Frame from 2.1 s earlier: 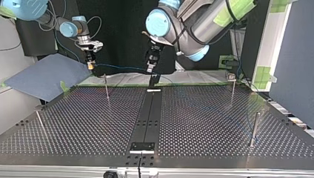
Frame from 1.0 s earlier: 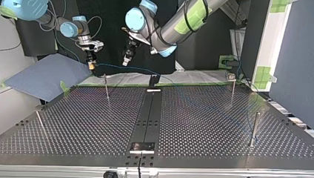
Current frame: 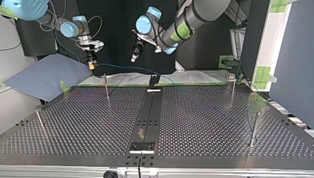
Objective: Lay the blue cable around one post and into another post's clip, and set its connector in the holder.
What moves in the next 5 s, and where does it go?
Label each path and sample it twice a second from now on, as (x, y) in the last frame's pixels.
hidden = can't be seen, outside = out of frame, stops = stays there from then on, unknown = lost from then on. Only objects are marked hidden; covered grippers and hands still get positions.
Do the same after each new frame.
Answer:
robot's left gripper: (133, 58) (132, 62) (135, 58) (137, 62) (138, 64) (139, 63) (138, 69) stops

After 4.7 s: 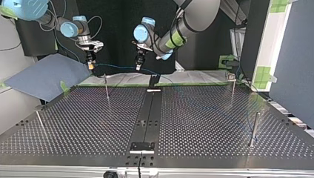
blue cable: (208, 108) (206, 108) (204, 108) (201, 107) stops
robot's left gripper: (138, 69) (138, 69) (133, 69) (129, 68) (127, 68) (131, 70) (132, 70) (133, 70) stops
robot's right gripper: (93, 66) (93, 66) (91, 66) (84, 65) stops

